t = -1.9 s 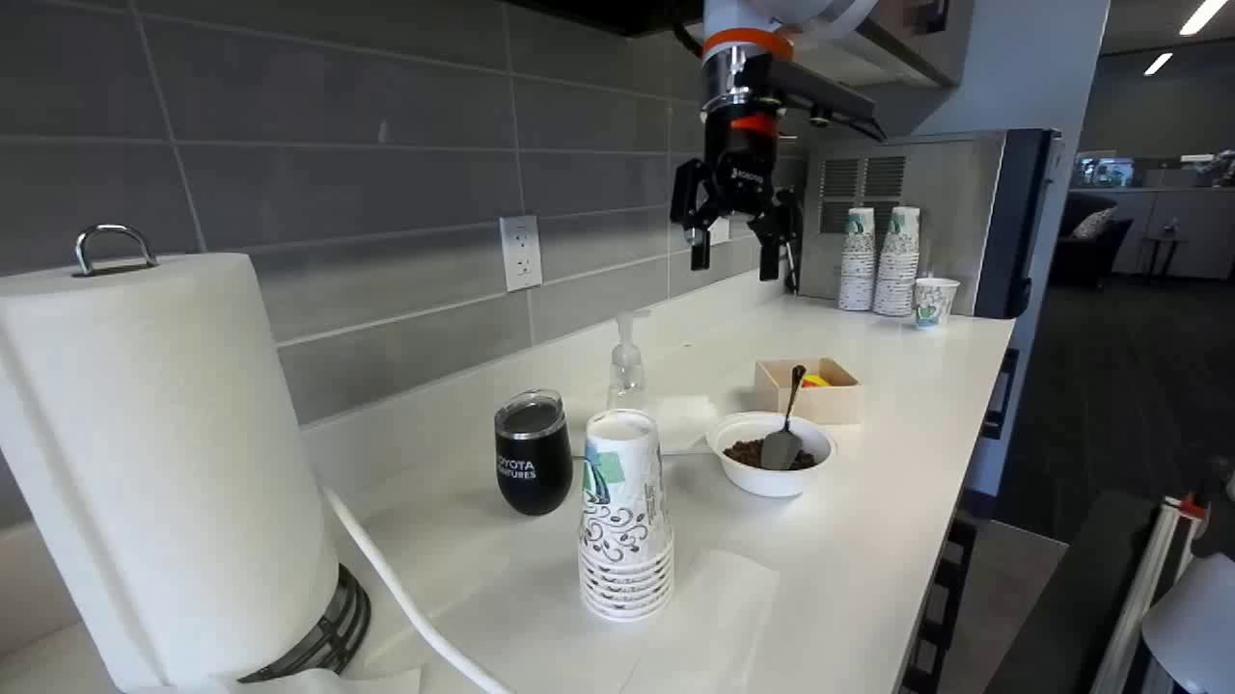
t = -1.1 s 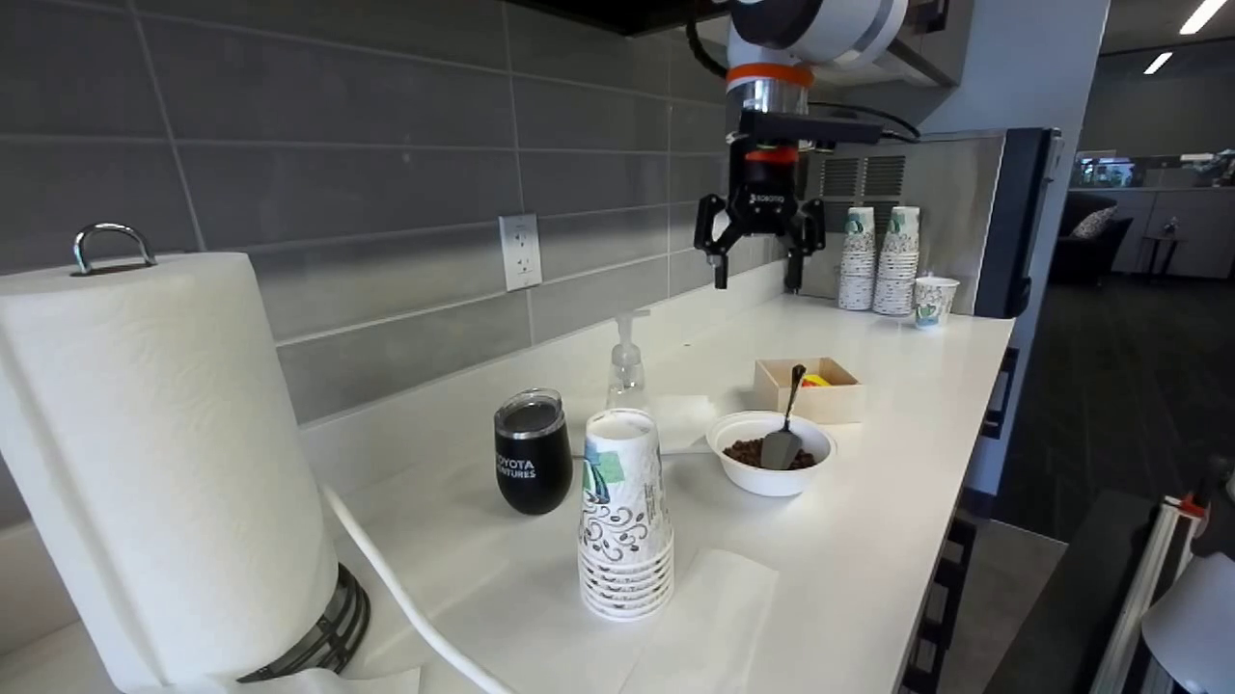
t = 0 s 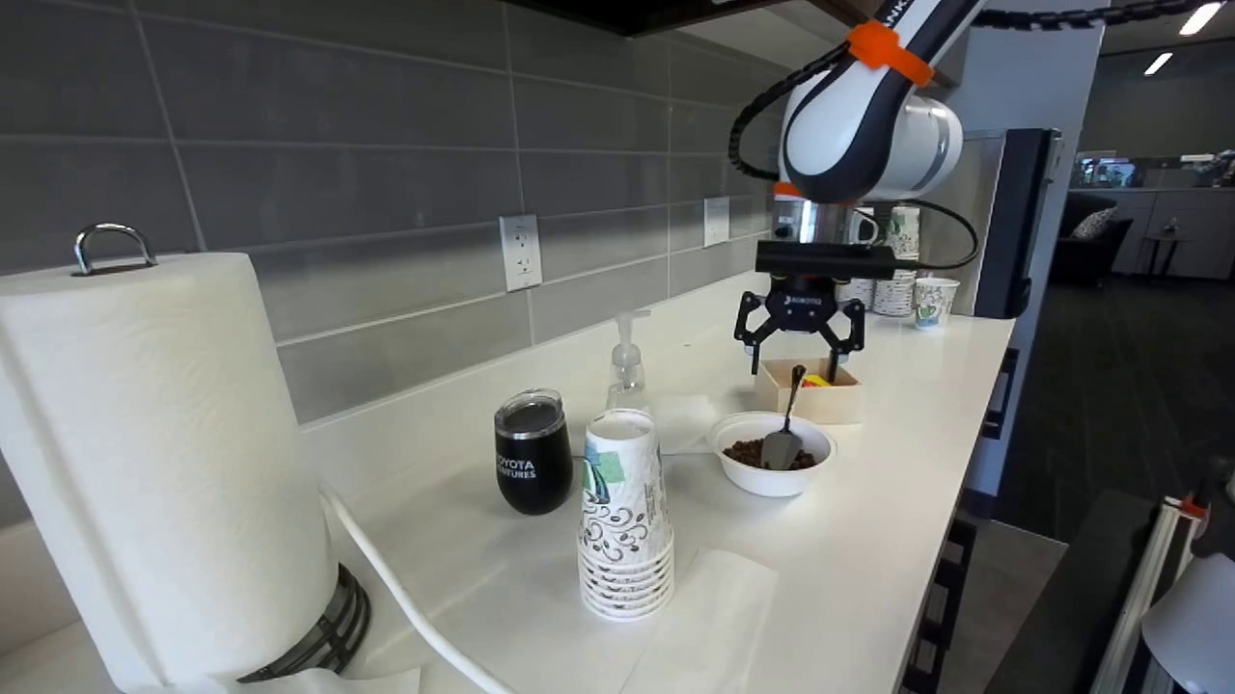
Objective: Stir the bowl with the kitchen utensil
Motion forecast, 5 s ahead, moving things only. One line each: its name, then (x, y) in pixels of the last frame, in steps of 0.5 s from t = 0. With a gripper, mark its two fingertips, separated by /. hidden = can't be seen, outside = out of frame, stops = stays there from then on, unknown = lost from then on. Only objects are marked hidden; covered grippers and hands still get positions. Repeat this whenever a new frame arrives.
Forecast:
metal spatula: (785, 428) (785, 428) (785, 428) (779, 427) (772, 424) (769, 416) (777, 403) (798, 395) (815, 400) (802, 402) (787, 402)
gripper: (827, 379)/(757, 373) (828, 405)/(761, 395) (815, 409)/(753, 397) (797, 408)/(761, 400) (777, 398)/(775, 397) (773, 388)/(771, 388) (781, 357)/(780, 357) (806, 336)/(804, 336) (820, 343)/(818, 343) (814, 344)/(813, 345) (790, 340)/(788, 340)

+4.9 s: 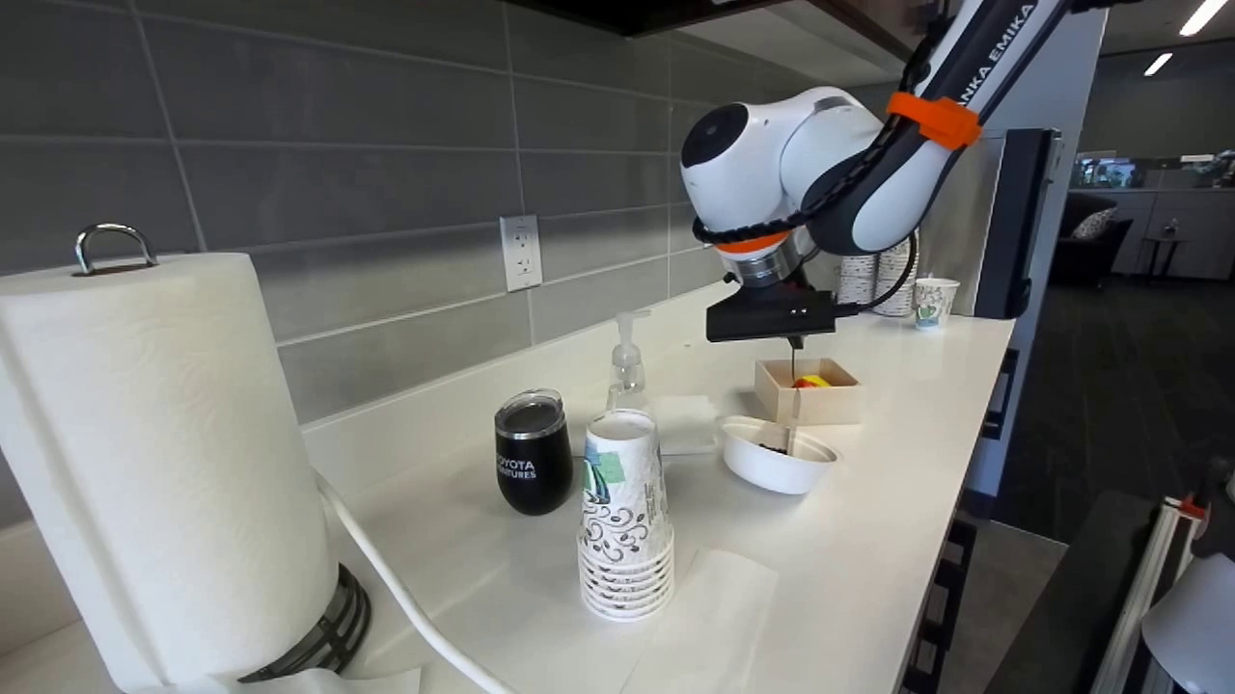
metal spatula: (793, 403) (768, 401) (744, 400) (731, 401) (737, 404) (766, 410) (793, 413) (809, 408) (824, 403) (789, 405) (780, 411)
white bowl of brown beans: (776, 455) (764, 454) (752, 453) (744, 453) (747, 455) (766, 457) (785, 459) (799, 460) (812, 461) (803, 459) (799, 459)
gripper: (797, 341)/(796, 341) (772, 334)/(771, 334) (758, 333)/(757, 333) (744, 342)/(742, 341) (753, 351)/(751, 350) (775, 360)/(773, 360) (814, 359)/(812, 359) (853, 344)/(851, 344) (830, 336)/(828, 337) (795, 334)/(793, 334) (788, 346)/(786, 346)

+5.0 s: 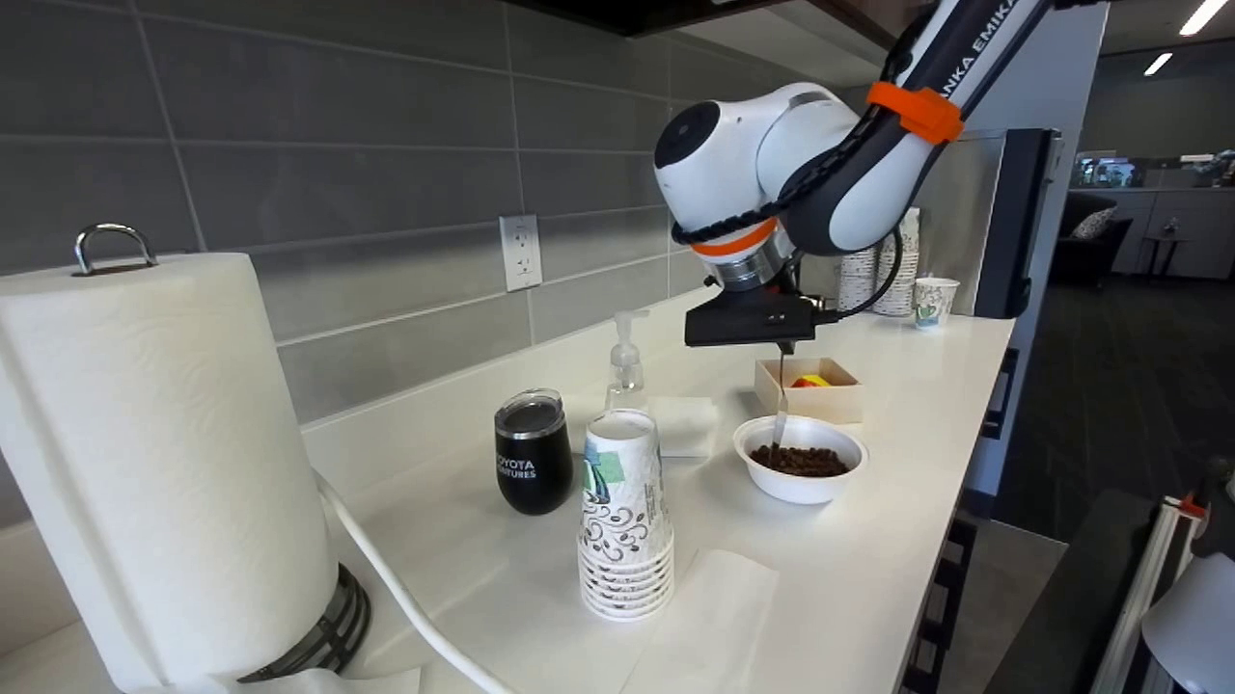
metal spatula: (780, 411) (801, 417) (822, 410) (834, 401) (804, 404) (772, 401) (746, 398) (730, 397) (718, 399) (724, 406) (749, 413)
white bowl of brown beans: (799, 459) (804, 464) (814, 464) (823, 463) (804, 460) (757, 456) (727, 452) (724, 451) (719, 451) (725, 454) (742, 459)
gripper: (788, 346)/(786, 346) (800, 361)/(799, 361) (840, 342)/(838, 343) (836, 331)/(834, 331) (805, 335)/(803, 335) (773, 340)/(772, 340) (759, 337)/(758, 337) (748, 333)/(746, 333) (735, 342)/(733, 342) (740, 352)/(739, 351) (759, 366)/(757, 366)

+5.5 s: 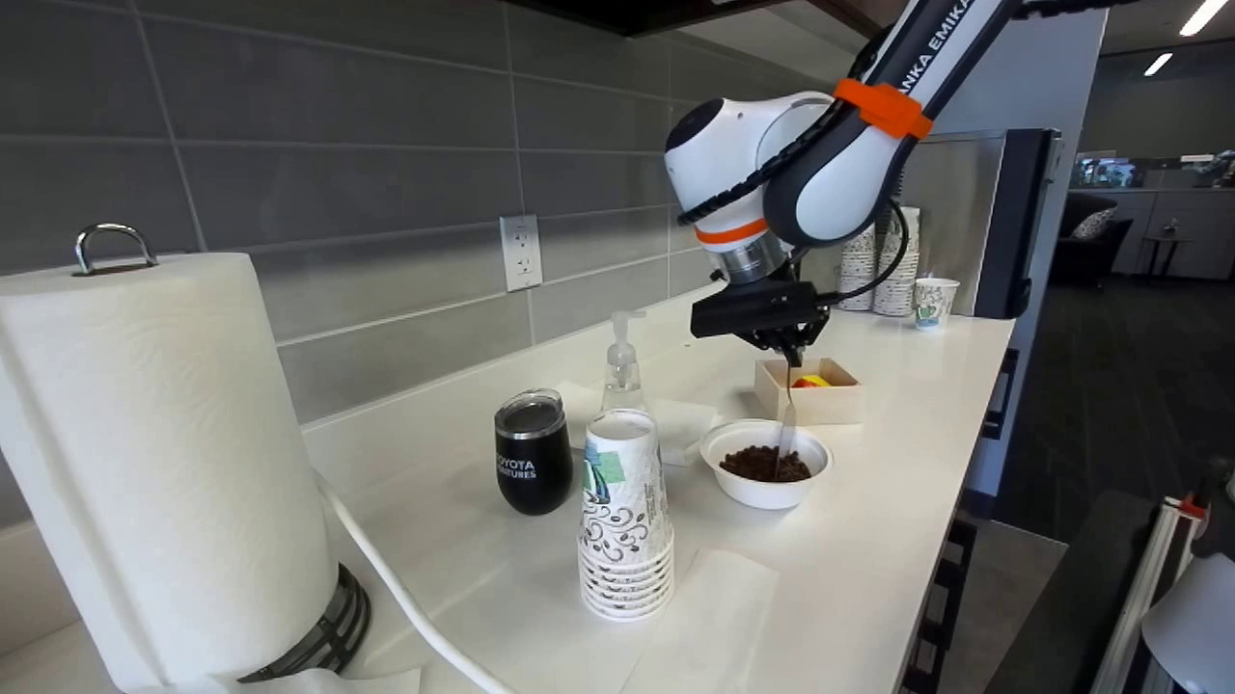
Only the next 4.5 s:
metal spatula: (785, 418) (779, 405) (767, 397) (753, 400) (768, 408) (782, 410) (783, 414) (783, 421) (786, 427) (788, 434)
gripper: (795, 360)/(794, 360) (795, 327)/(793, 328) (774, 323)/(772, 323) (760, 331)/(758, 331) (777, 351)/(775, 351) (797, 353)/(795, 353) (800, 368)/(799, 368) (802, 387)/(800, 387) (809, 392)/(801, 392) (826, 391)/(783, 392)

